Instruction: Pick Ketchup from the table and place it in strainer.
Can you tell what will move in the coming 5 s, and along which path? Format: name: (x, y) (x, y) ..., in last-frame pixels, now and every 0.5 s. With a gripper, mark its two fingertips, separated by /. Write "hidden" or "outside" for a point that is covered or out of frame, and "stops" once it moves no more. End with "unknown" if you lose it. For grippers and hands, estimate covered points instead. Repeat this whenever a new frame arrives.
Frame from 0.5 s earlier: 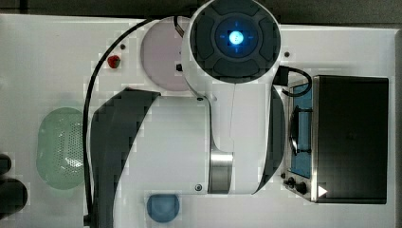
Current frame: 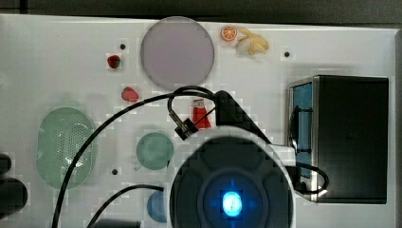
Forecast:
red ketchup bottle: (202, 125) hidden hidden hidden hidden (202, 125) (202, 122) (201, 123) (184, 126) (140, 131) (90, 138)
gripper: (226, 175)/(195, 137) (222, 149)/(194, 119) (220, 143)/(190, 133) (219, 124)/(189, 126) (216, 127)/(189, 131) (215, 137)/(192, 140) (214, 135)/(195, 137) (219, 137)/(197, 140) (197, 138)/(170, 142) (146, 144)/(120, 149) (91, 150)/(66, 152)

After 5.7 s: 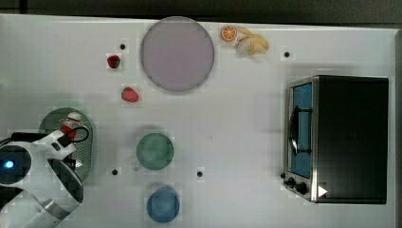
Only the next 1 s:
red ketchup bottle: (64, 144) (70, 147) (73, 151)
gripper: (65, 163)/(42, 162) (75, 165)/(46, 163) (78, 155)/(46, 147)

